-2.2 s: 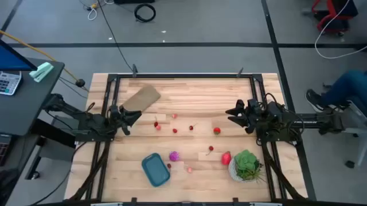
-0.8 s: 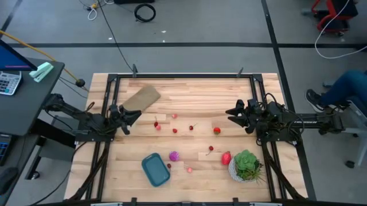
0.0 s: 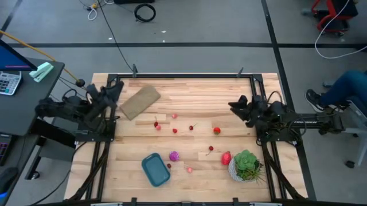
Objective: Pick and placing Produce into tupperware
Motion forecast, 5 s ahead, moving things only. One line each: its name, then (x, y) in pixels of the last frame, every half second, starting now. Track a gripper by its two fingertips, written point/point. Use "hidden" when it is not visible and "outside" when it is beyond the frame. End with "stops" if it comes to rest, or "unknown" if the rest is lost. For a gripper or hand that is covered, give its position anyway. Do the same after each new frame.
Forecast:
robot's left gripper: (123, 82)/(124, 83) (137, 92)/(137, 93) (139, 90)/(140, 93) (138, 106)/(142, 108) (149, 114)/(154, 115) (154, 121)/(159, 122) (155, 121)/(160, 122) (156, 122)/(156, 122) (156, 135)/(156, 135) (155, 163)/(155, 163) (159, 171)/(159, 171)
robot's right gripper: (230, 107)/(228, 103) (236, 101)/(231, 100) (237, 93)/(233, 91) (227, 96)/(226, 96) (220, 104)/(220, 105) (218, 107)/(219, 108) (218, 108)/(219, 108) (218, 108)/(219, 108) (217, 109)/(219, 109) (217, 111)/(218, 110) (217, 112)/(219, 112)

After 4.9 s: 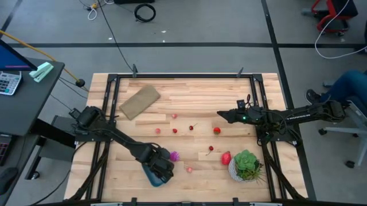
dark red cherry: (191, 128) (191, 128) (191, 128) (191, 128) (191, 128) (191, 128) (191, 128) (186, 126) (173, 131) (162, 149) (153, 163)
robot's left gripper: (160, 172)/(160, 172) (155, 170)/(158, 173) (156, 160)/(158, 163) (157, 129)/(158, 131) (155, 122)/(157, 125) (155, 120)/(157, 123) (155, 119)/(156, 121) (155, 119)/(156, 121) (157, 111)/(158, 112) (155, 100)/(155, 100) (154, 106)/(154, 106)
robot's right gripper: (217, 112)/(219, 112) (216, 116)/(218, 115) (209, 117)/(213, 114) (196, 123)/(200, 120) (195, 125)/(199, 122) (194, 124)/(198, 121) (195, 124)/(198, 122) (196, 123)/(196, 123) (176, 132)/(176, 132) (151, 158)/(151, 158) (155, 155)/(155, 155)

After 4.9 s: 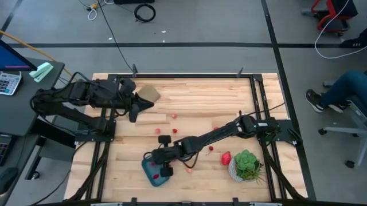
dark red cherry: (211, 148) (211, 148) (211, 148) (211, 148) hidden hidden hidden hidden hidden hidden (148, 160)
robot's left gripper: (154, 105)/(154, 105) (153, 108)/(153, 108) (152, 109)/(152, 109) (152, 109)/(152, 109) (149, 111)/(149, 111) (149, 111)/(149, 111) (149, 111)/(149, 111) (149, 111)/(149, 111) (149, 111)/(149, 111) (152, 109)/(152, 109) (154, 106)/(154, 106)
robot's right gripper: (155, 157)/(155, 157) (155, 157)/(155, 156) (157, 159)/(157, 155) (190, 152)/(192, 147) (212, 151)/(213, 147) (211, 158)/(208, 152) (208, 156)/(205, 149) (210, 156)/(208, 149) (209, 154)/(209, 153) (175, 154)/(175, 154) (148, 169)/(148, 169)

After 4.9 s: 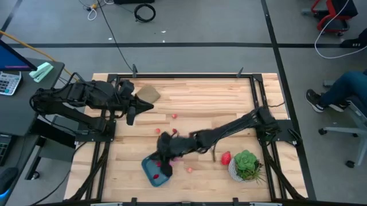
robot's left gripper: (154, 106)/(154, 106) (153, 108)/(153, 108) (153, 108)/(153, 108) (151, 109)/(151, 110) (151, 112)/(152, 114) (155, 116)/(157, 119) stops
robot's right gripper: (149, 161)/(149, 161) (151, 171)/(151, 171) (151, 171)/(152, 167) (175, 160)/(175, 156) (177, 157)/(177, 151) (171, 156)/(171, 150) (199, 141)/(204, 132) (217, 139)/(222, 133) (219, 141)/(224, 135) (214, 141)/(218, 137) (216, 143)/(219, 138)

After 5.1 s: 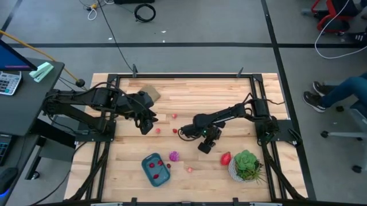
small red strawberry: hidden (217, 131) hidden hidden hidden (223, 129) (212, 130) (177, 152) (157, 168) (156, 173) hidden
robot's left gripper: (156, 115)/(158, 120) (156, 115)/(158, 119) (157, 115)/(159, 119) (157, 115)/(159, 119) (157, 115)/(159, 119) (157, 115)/(159, 119) (157, 115)/(159, 119) (159, 114)/(160, 118) (159, 106)/(161, 109) stops
robot's right gripper: (216, 144)/(219, 139) (206, 141)/(206, 135) (215, 139)/(213, 130) (217, 137)/(214, 129) (219, 134)/(218, 128) (218, 128)/(218, 127) (208, 125)/(208, 125) (162, 143)/(162, 143) (153, 166)/(153, 166) (152, 170)/(152, 170) (153, 167)/(153, 165)

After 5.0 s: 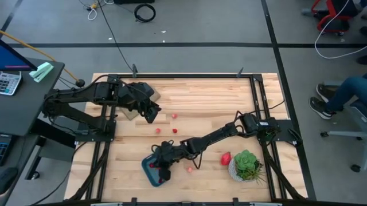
purple toy onion: hidden hidden (174, 156) (174, 156) (186, 154) (185, 158) hidden hidden hidden hidden hidden
robot's right gripper: (153, 167)/(153, 165) (167, 166)/(166, 159) (175, 161)/(172, 151) (174, 163)/(172, 152) (175, 163)/(172, 152) (181, 164)/(180, 153) (182, 162)/(182, 150) (185, 163)/(186, 152) (190, 161)/(191, 149) (190, 161)/(192, 150) (193, 160)/(195, 149)

